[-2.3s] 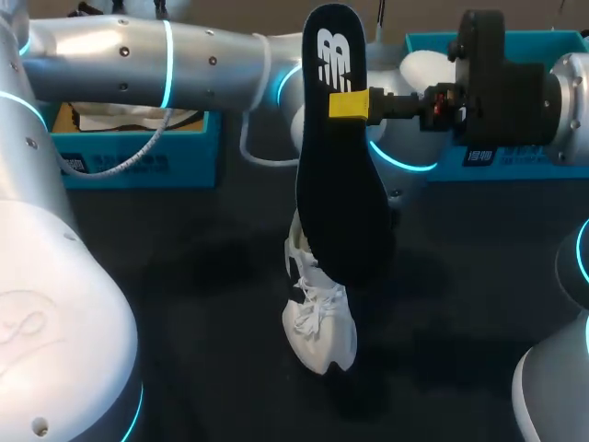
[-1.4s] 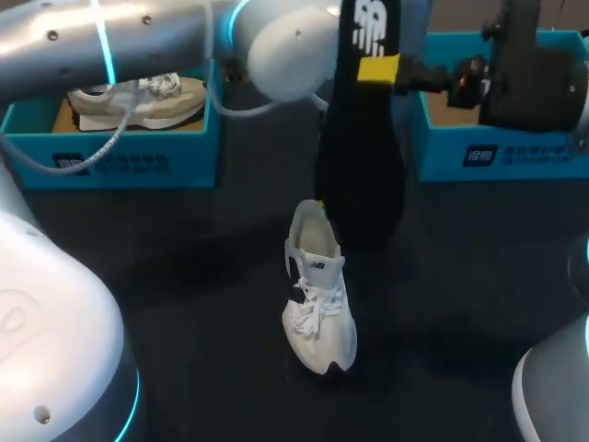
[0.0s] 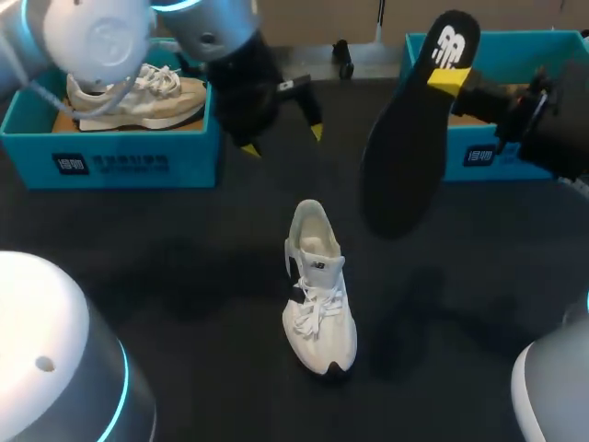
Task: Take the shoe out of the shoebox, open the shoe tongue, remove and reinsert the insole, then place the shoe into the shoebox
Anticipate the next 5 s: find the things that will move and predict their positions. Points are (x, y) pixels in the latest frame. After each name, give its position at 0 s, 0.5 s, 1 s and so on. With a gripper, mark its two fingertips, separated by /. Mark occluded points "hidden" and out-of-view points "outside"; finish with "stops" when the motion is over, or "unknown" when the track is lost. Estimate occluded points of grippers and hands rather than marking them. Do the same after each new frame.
black and blue insole: (415, 132) (403, 135) (401, 131) (395, 114) (376, 103) (357, 106) (338, 113) (319, 119) (313, 117) (305, 116) (292, 119)
robot's left gripper: (315, 135)/(263, 151) (312, 125)/(269, 143) (306, 131)/(271, 148) (306, 131)/(270, 148) (298, 112)/(272, 144) (292, 102)/(275, 140) (299, 96)/(290, 136) (305, 97)/(303, 116) (315, 104)/(315, 108) (312, 105)/(312, 108) (296, 107)/(296, 110)
robot's right gripper: (431, 79)/(431, 80) (429, 80)/(429, 81) (417, 88)/(417, 89) (407, 65)/(407, 67) (378, 58)/(378, 59) (348, 69)/(348, 70) (325, 79)/(325, 81) (317, 80)/(317, 82) (314, 81)/(314, 82) (323, 75)/(323, 104) (353, 88)/(351, 132)

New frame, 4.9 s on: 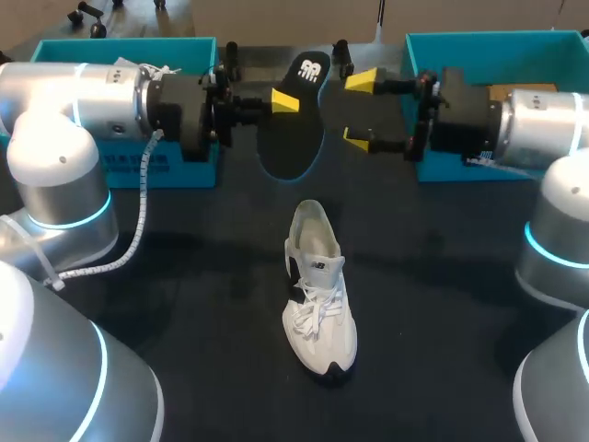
black and blue insole: (293, 119) (287, 121) (292, 123) (280, 127) (280, 122) (281, 118) (283, 117) (283, 120) (284, 131) (286, 145) (287, 153)
robot's left gripper: (299, 107)/(299, 111) (292, 108)/(292, 111) (296, 110)/(296, 113) (286, 120)/(286, 125) (283, 128)/(283, 132) (284, 124)/(283, 127) (289, 124)/(288, 126) (285, 122)/(283, 123) (285, 124)/(284, 123) (285, 132)/(284, 130) (286, 139)/(286, 137)
robot's right gripper: (344, 86)/(343, 131) (385, 95)/(383, 137) (400, 93)/(398, 136) (400, 93)/(399, 136) (401, 93)/(399, 136) (401, 93)/(399, 136) (401, 93)/(399, 136) (401, 93)/(399, 136) (401, 93)/(399, 136) (391, 98)/(396, 139) (378, 105)/(394, 145)

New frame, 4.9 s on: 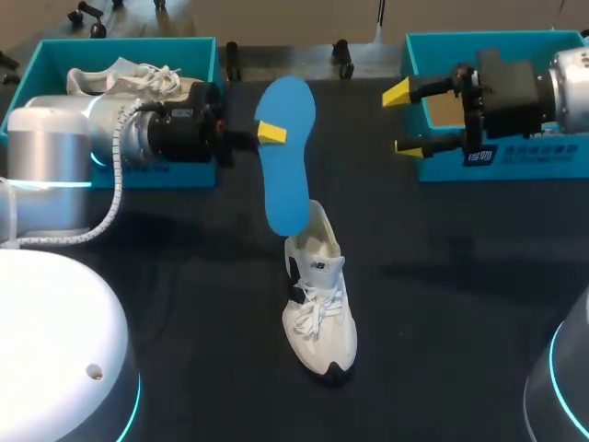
robot's right gripper: (384, 104)/(395, 144) (351, 100)/(382, 138) (320, 103)/(366, 134) (294, 106)/(349, 129) (274, 100)/(334, 115) (258, 106)/(319, 113) (249, 110)/(310, 114) (250, 107)/(311, 113) (277, 102)/(339, 112) (309, 98)/(370, 113) (339, 100)/(396, 117)

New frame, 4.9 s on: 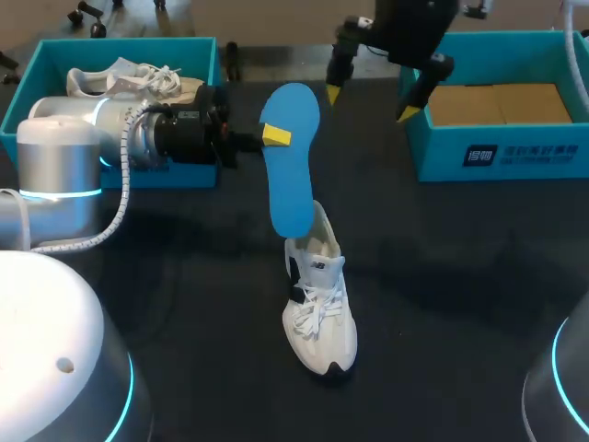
black and blue insole: (290, 157) (290, 157) (290, 157) (290, 157) (290, 157) (290, 157) (289, 145) (284, 122) (280, 114) (276, 107) (273, 110)
robot's left gripper: (290, 141)/(290, 139) (290, 141)/(290, 139) (290, 141)/(290, 139) (290, 141)/(290, 139) (290, 141)/(290, 139) (290, 141)/(290, 139) (290, 135)/(289, 133) (284, 118)/(284, 118) (277, 109)/(276, 111) (276, 110)/(276, 113) (276, 121)/(276, 124)
robot's right gripper: (335, 101)/(394, 117) (351, 102)/(402, 124) (369, 105)/(408, 134) (374, 105)/(394, 141) (371, 112)/(380, 150) (373, 117)/(379, 154) stops

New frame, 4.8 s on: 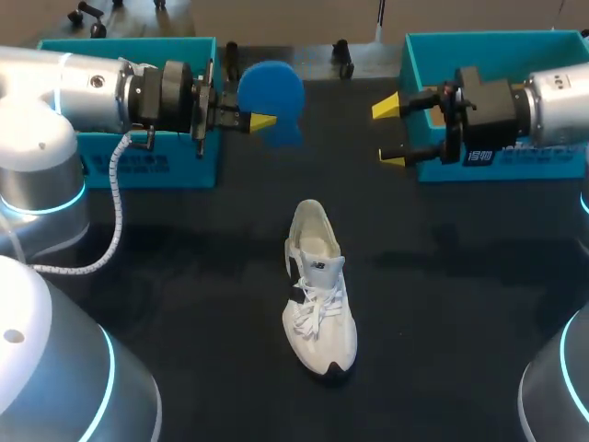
black and blue insole: (273, 102) (272, 122) (271, 128) (279, 128) (286, 127) (297, 126) (315, 125) (331, 124) (337, 125) stops
robot's left gripper: (276, 114)/(276, 117) (276, 123)/(275, 127) (273, 120)/(273, 123) (274, 123)/(274, 125) (277, 123)/(277, 125) (295, 123)/(295, 125) (315, 120)/(315, 122) (329, 117)/(329, 119) (339, 117)/(339, 119) (339, 121)/(339, 123) (331, 113)/(331, 132)
robot's right gripper: (373, 116)/(379, 154) (373, 116)/(380, 153) (373, 116)/(380, 153) (373, 116)/(380, 154) (366, 121)/(373, 157) (350, 124)/(358, 158) (342, 134)/(346, 151) (339, 136)/(342, 149) (337, 138)/(339, 146) (337, 140)/(338, 142) (336, 138)/(336, 140)

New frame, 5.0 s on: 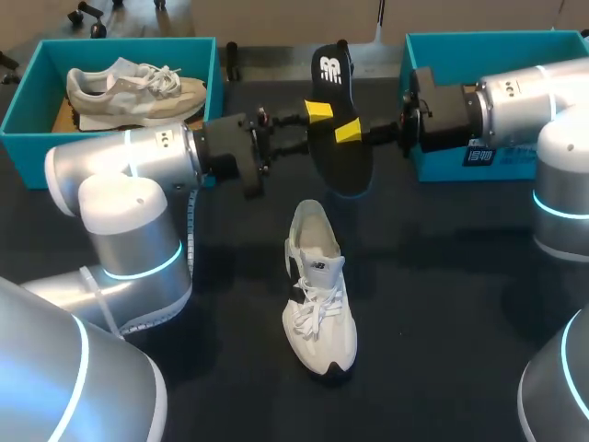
black and blue insole: (339, 124) (340, 130) (340, 118) (340, 119) (341, 120) (338, 119) (335, 118) (332, 123) (329, 132) (328, 136) (326, 138)
robot's left gripper: (331, 113)/(331, 132) (306, 99)/(305, 136) (272, 111)/(274, 156) (265, 110)/(267, 158) (265, 110)/(267, 158) (260, 124)/(260, 175) (248, 157)/(246, 210) (246, 182)/(238, 232) (248, 193)/(237, 241) (254, 194)/(242, 242) (259, 198)/(249, 244)
robot's right gripper: (336, 138)/(336, 140) (338, 144)/(338, 145) (338, 136)/(338, 137) (339, 141)/(339, 142) (339, 141)/(339, 141) (339, 142)/(339, 142) (336, 138)/(336, 138) (330, 149)/(330, 149) (326, 159)/(326, 159) (326, 158)/(326, 158) (323, 165)/(323, 165)

